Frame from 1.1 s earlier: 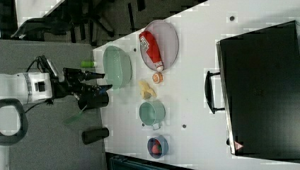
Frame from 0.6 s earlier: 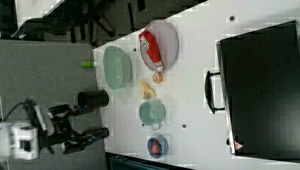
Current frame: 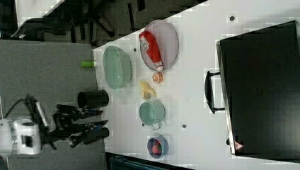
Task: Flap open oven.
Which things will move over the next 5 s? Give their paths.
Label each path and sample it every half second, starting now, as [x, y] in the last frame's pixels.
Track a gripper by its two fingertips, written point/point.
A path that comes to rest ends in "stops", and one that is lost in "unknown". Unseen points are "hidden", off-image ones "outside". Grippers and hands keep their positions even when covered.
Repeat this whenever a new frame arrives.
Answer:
blue oven door with black handle: [223, 92] [223, 92] [223, 92] [223, 92] [223, 92] [223, 92] [221, 91] [219, 91] [215, 91] stops
black robot gripper: [103, 112]/[108, 122] [121, 118]/[123, 123] [149, 114]/[151, 117] [182, 106]/[183, 108] [211, 99]/[211, 101] [219, 98]/[219, 100] [221, 97]/[221, 99] [216, 96]/[216, 98] [207, 94]/[207, 95] [201, 92]/[201, 94] [202, 93]/[202, 95]

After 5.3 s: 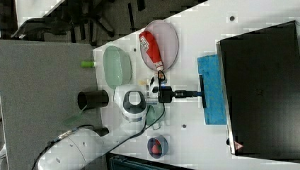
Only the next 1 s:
black robot gripper: [202, 93]/[202, 95] [162, 95]/[163, 97] [122, 97]/[123, 99]

